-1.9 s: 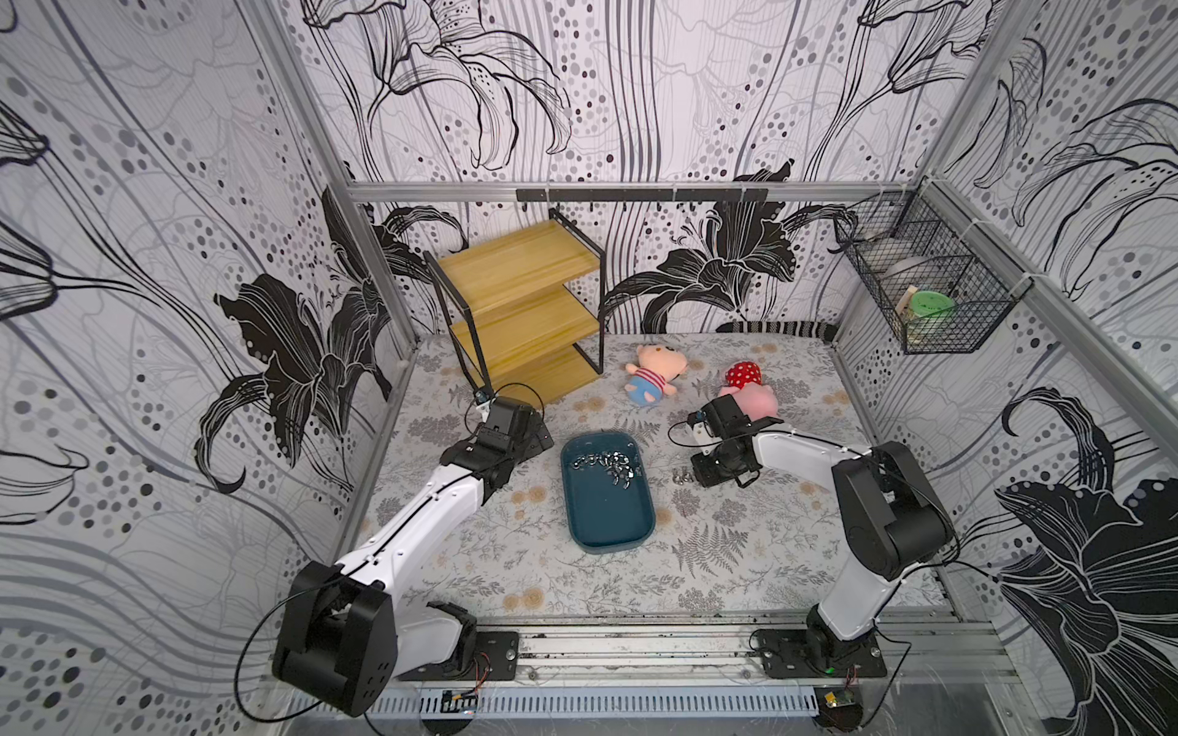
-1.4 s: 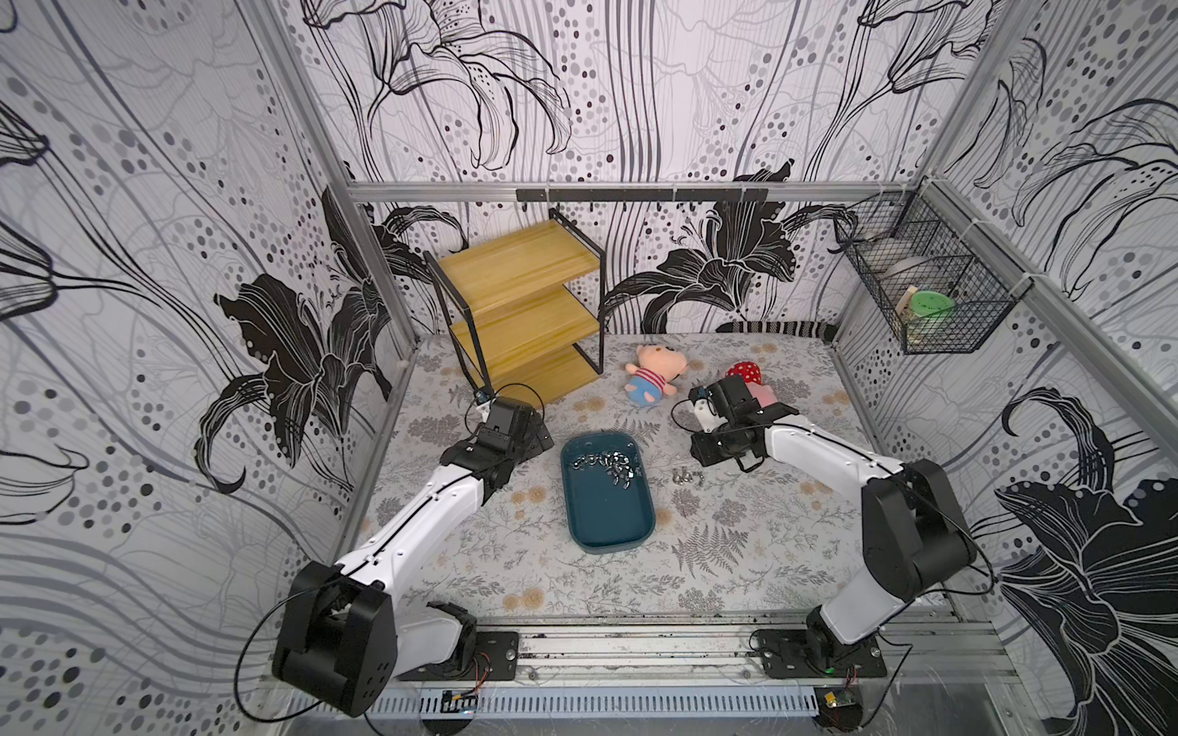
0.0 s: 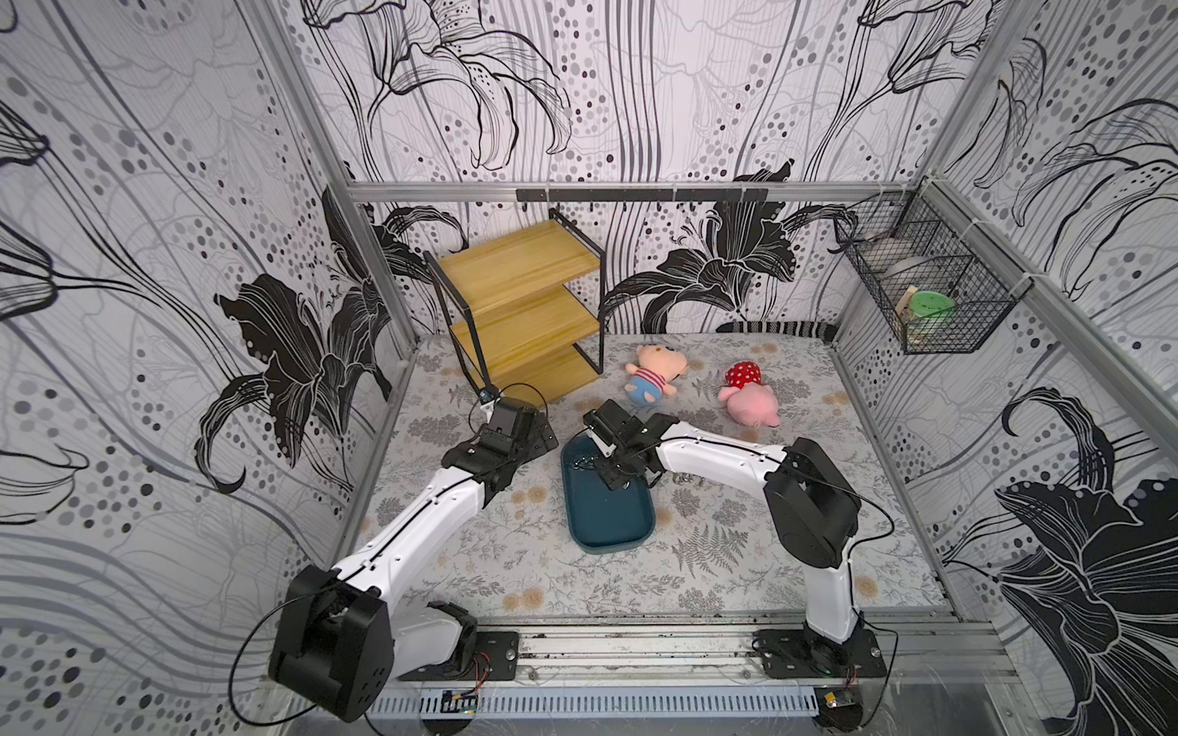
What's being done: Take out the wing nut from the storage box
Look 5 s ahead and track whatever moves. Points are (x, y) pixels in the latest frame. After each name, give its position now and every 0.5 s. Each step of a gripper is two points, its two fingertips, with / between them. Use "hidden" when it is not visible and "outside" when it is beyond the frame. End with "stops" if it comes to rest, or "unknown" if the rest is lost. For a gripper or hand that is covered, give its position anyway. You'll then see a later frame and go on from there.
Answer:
robot's right gripper: (605, 474)/(617, 466) (609, 479)/(619, 472) (606, 478)/(615, 471) (610, 478)/(615, 474) (609, 475)/(611, 474) (603, 471)/(606, 469) (624, 442)/(627, 441) (705, 450)/(707, 450) (712, 466)/(714, 465) (711, 473)/(714, 472) (710, 476)/(715, 475)

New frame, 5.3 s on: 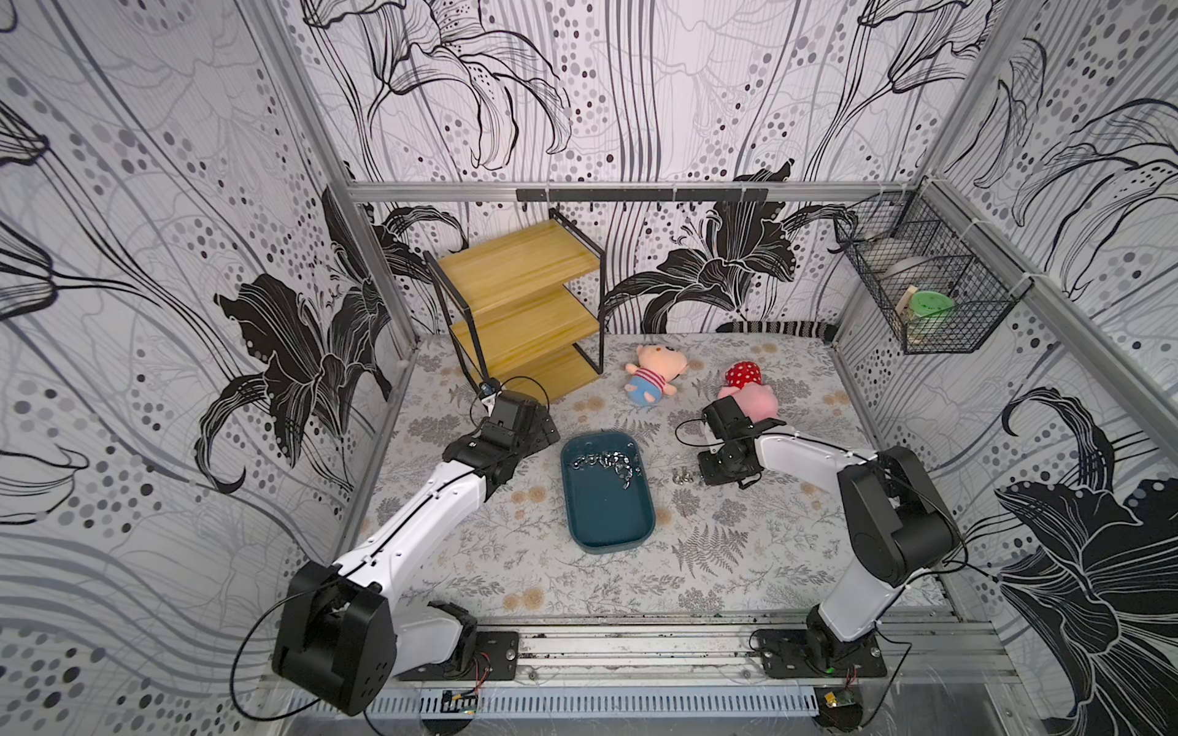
robot's right gripper: (708, 476)/(718, 474) (674, 446)/(685, 442) (616, 471)/(626, 464) (617, 477)/(628, 471) (621, 480)/(632, 475) (620, 481)/(631, 476) (620, 480)/(627, 476) (615, 477)/(618, 476) (613, 477)/(616, 476) (617, 463)/(620, 462) (668, 445)/(671, 444)

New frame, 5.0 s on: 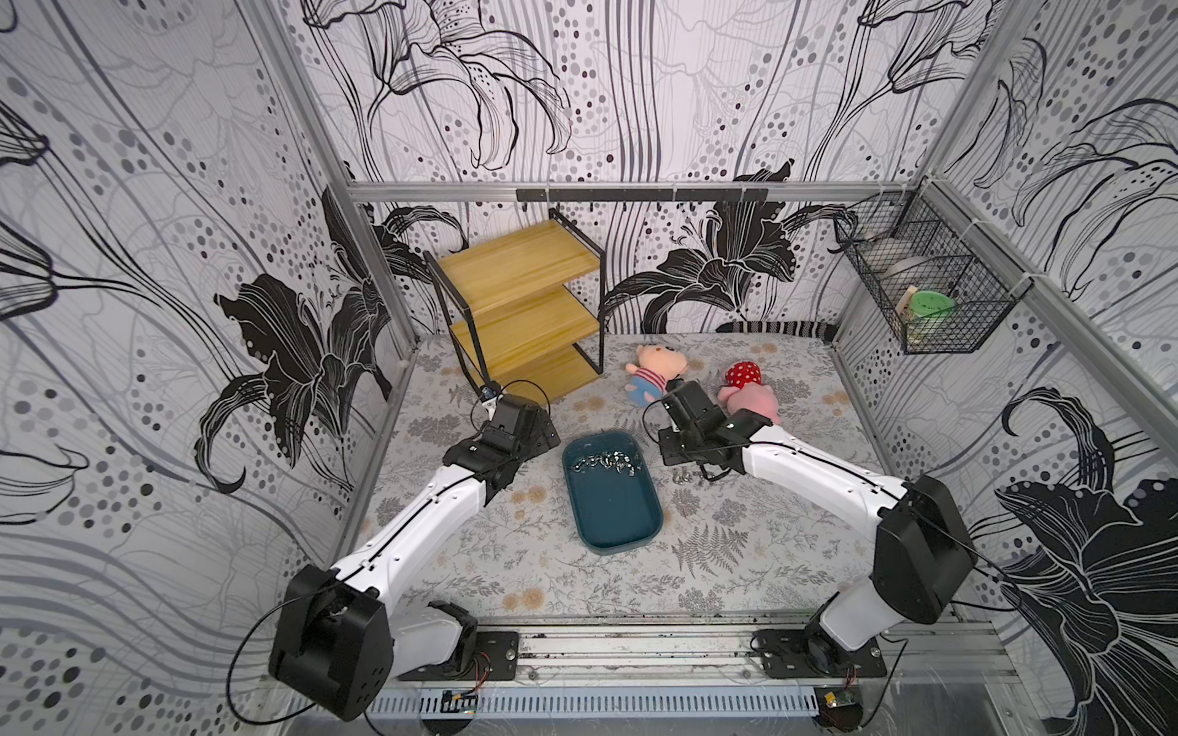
robot's right gripper: (668, 445)/(671, 444) (718, 455)/(722, 455) (723, 462)/(726, 461) (723, 470)/(726, 470) (723, 473)/(726, 473) (722, 475)/(725, 474) (719, 477)/(731, 476) (703, 443)/(716, 442) (635, 456)/(648, 451) (607, 474)/(618, 468) (602, 468)/(614, 464)

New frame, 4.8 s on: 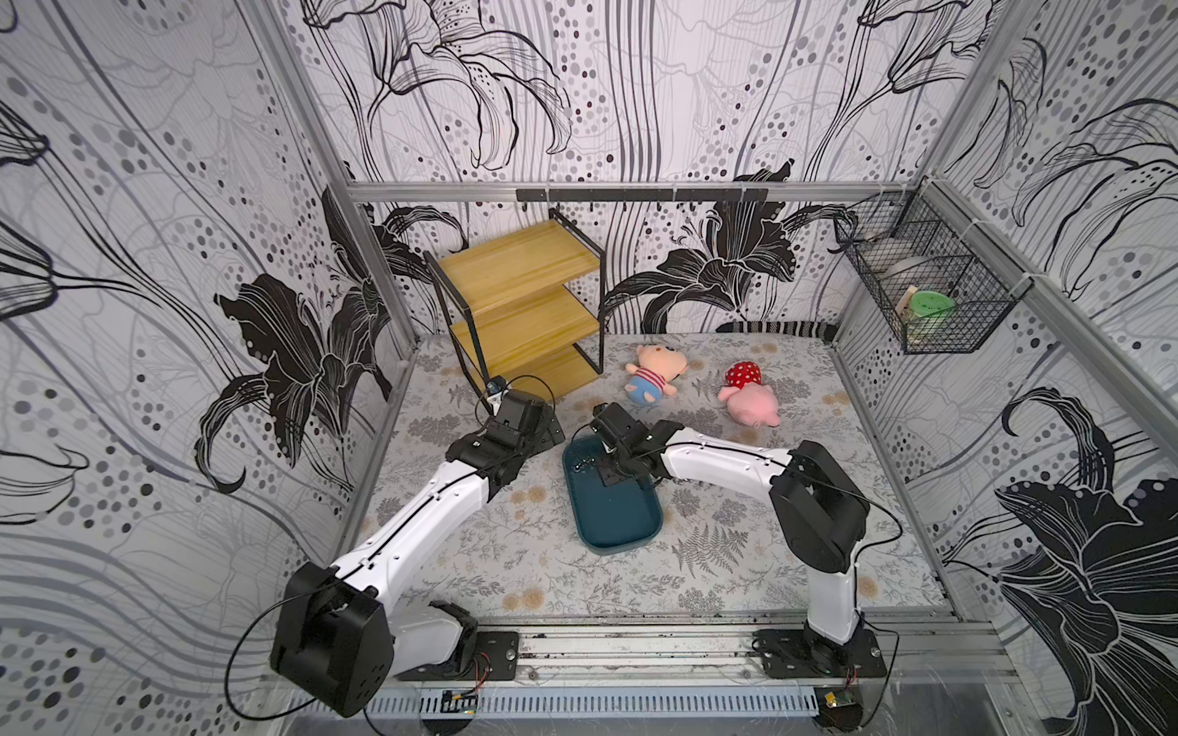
robot's right gripper: (603, 468)/(615, 464) (603, 466)/(615, 462) (604, 466)/(616, 462) (605, 466)/(614, 463) (604, 466)/(614, 463) (602, 457)/(612, 454) (602, 458)/(613, 455) (605, 458)/(612, 457) (609, 461)/(615, 459) (614, 442)/(619, 441) (639, 451)/(644, 450)

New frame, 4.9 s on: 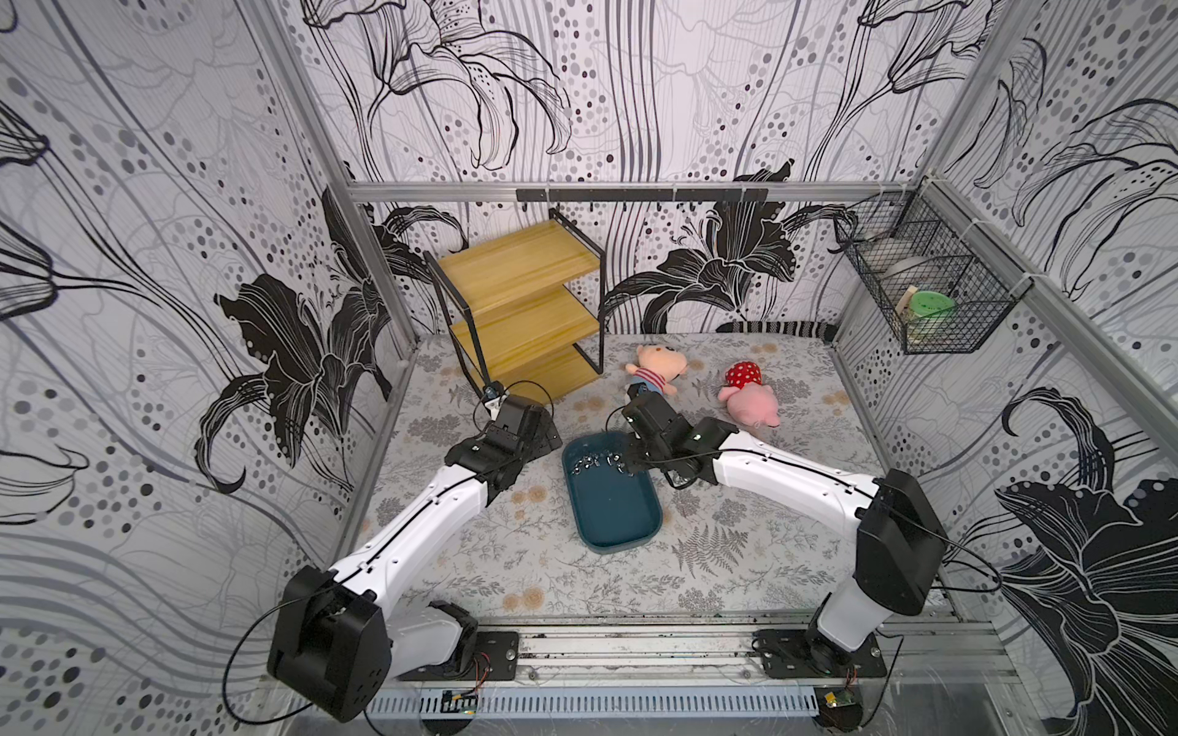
robot's right gripper: (629, 447)/(634, 446) (717, 453)/(720, 453) (744, 470)/(747, 470) (736, 472)/(739, 472) (731, 469)/(734, 469) (729, 464)/(738, 464) (682, 434)/(693, 432) (616, 458)/(626, 453) (617, 465)/(627, 460) stops

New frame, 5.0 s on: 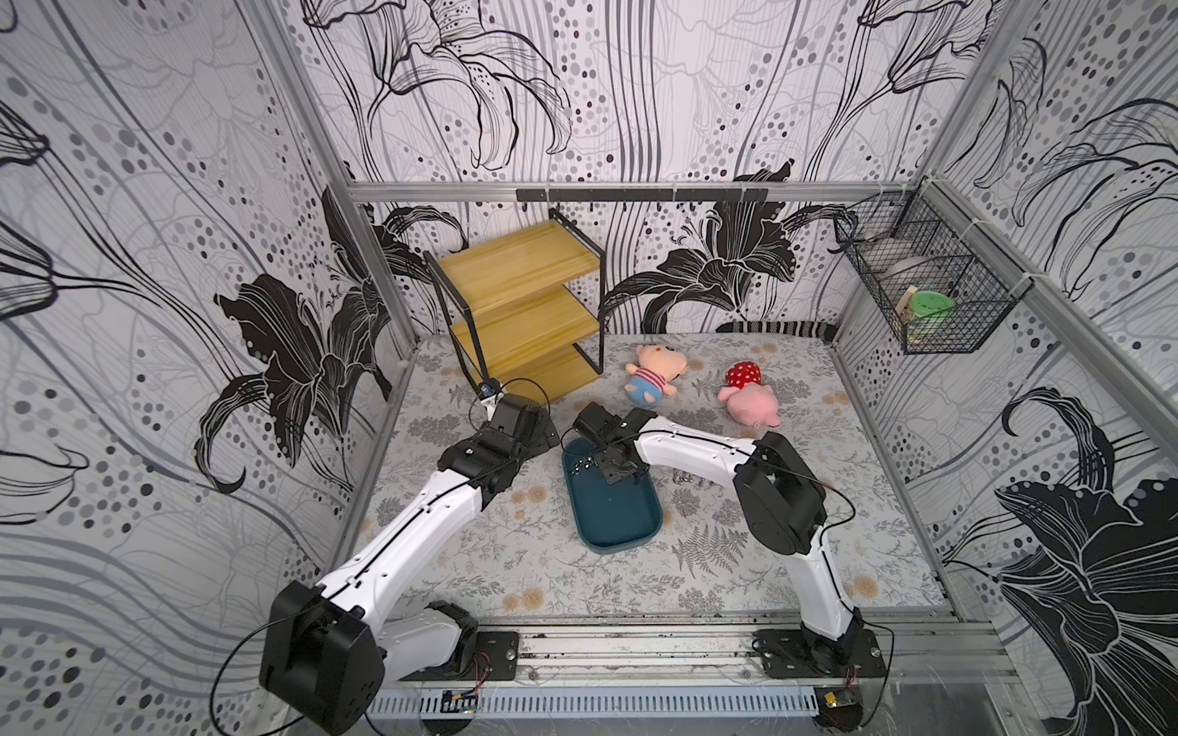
robot's right gripper: (617, 469)/(632, 461) (612, 476)/(628, 468) (609, 477)/(620, 473) (611, 473)/(615, 472) (613, 470)/(616, 468) (612, 476)/(615, 474) (609, 485)/(618, 480) (611, 484)/(614, 482) (613, 474)/(616, 472) (669, 454)/(672, 453) (690, 491)/(693, 490)

